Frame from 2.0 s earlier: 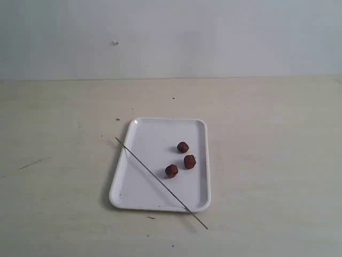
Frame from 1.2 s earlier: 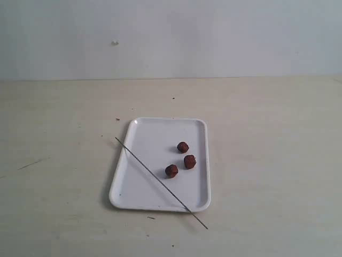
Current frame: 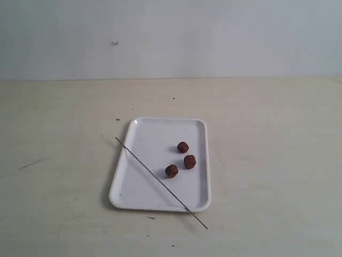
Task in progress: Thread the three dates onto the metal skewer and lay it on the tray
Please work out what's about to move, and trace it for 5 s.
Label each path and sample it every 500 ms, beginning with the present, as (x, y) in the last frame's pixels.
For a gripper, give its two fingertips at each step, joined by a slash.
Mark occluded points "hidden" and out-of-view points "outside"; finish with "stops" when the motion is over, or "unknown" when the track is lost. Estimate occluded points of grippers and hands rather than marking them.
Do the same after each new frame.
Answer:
robot's right gripper: outside outside (283, 105)/(283, 104) (228, 142)/(228, 142) (216, 180)/(216, 180) (201, 189)/(202, 189) (175, 190)/(187, 183) (180, 198)/(199, 184) (177, 199)/(195, 184) (179, 200)/(196, 186) (181, 198)/(195, 187)

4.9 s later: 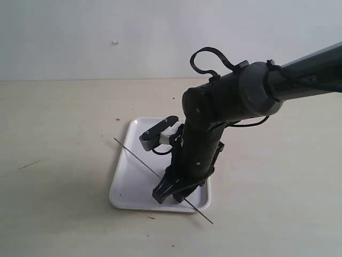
thin metal skewer: (164, 181) (164, 164) (194, 153) (253, 154) (287, 161) (322, 168) (329, 174) (328, 176) (327, 175) stops
robot's left gripper: outside outside outside outside outside outside outside outside outside (21, 93)/(21, 93) (104, 154)/(105, 154)
robot's right gripper: (181, 199)/(195, 186) (188, 193)/(189, 192) (191, 162)/(192, 161) (293, 207)/(295, 206) (340, 211)/(341, 210) outside outside outside outside outside outside

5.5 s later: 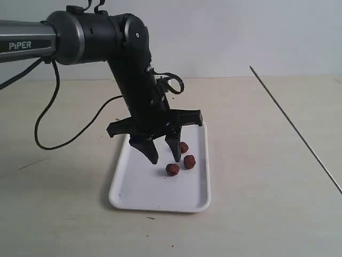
thin metal skewer: (327, 173) (326, 174) (325, 175) (325, 176) (325, 178) (325, 178) (325, 178) (325, 178) (326, 180) stops
robot's left gripper: (157, 162)/(181, 160) (163, 163)/(187, 157) (152, 175)/(183, 170) (174, 144)/(202, 129) (158, 129)/(186, 125) (168, 153)/(196, 155) (160, 167)/(186, 168) (157, 171)/(182, 173) (157, 181)/(183, 182) (159, 178)/(184, 179) (159, 171)/(183, 172)

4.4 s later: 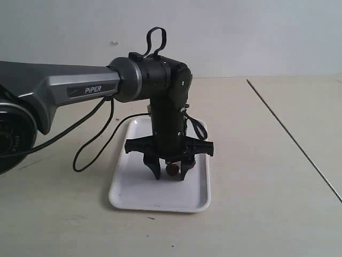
dark red date: (173, 170) (173, 170) (169, 169) (166, 168) (165, 168) (165, 168) (165, 168) (165, 168) (165, 168) (169, 169) (169, 169)
robot's left gripper: (159, 178)/(184, 179) (159, 171)/(183, 172) (151, 154)/(175, 156) (148, 145)/(170, 154) (136, 118)/(154, 133) (139, 136)/(154, 152) (141, 140)/(154, 158) (143, 146)/(156, 162) (141, 153)/(156, 169) (145, 157)/(161, 172) (154, 145)/(171, 158)

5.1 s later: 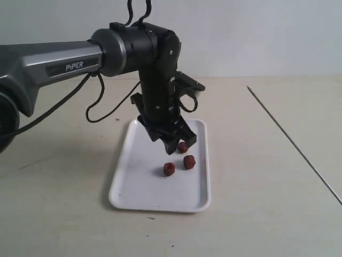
thin metal skewer: (327, 186) (327, 186) (327, 186) (327, 186) (327, 186) (327, 186) (327, 186) (327, 186) (335, 185) (337, 201) (330, 226)
robot's left gripper: (157, 140)/(173, 154) (170, 140)/(186, 155) (163, 151)/(175, 169) (168, 151)/(174, 171) (166, 158)/(172, 184) (170, 155)/(174, 181) (167, 166)/(171, 191) (167, 169)/(169, 180) (169, 148)/(172, 159) (187, 130)/(195, 139) (211, 105)/(220, 107)

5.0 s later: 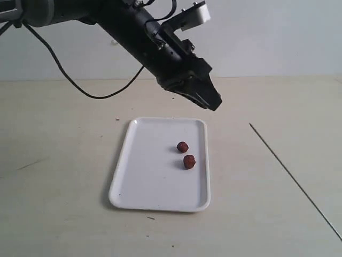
thin metal skewer: (330, 226) (331, 235) (324, 202) (310, 213) (297, 224) (288, 227) (288, 220) (289, 216) (291, 215) (290, 215) (295, 215)
robot's left gripper: (211, 105)/(220, 107) (183, 100)/(193, 100) (180, 120)/(189, 116) (176, 130)/(185, 125) (169, 144)/(178, 141) (174, 142)/(183, 137) (174, 142)/(183, 137) (174, 141)/(183, 136) (174, 136)/(183, 131) (176, 133)/(185, 127) (209, 67)/(214, 53)
robot's right gripper: outside outside (334, 219)/(335, 218) (311, 233)/(312, 231) (314, 242)/(315, 240) (303, 256)/(304, 255) (306, 245)/(307, 244) (313, 246)/(314, 244) (312, 241)/(313, 239) (312, 241)/(313, 240) (314, 239)/(315, 237)

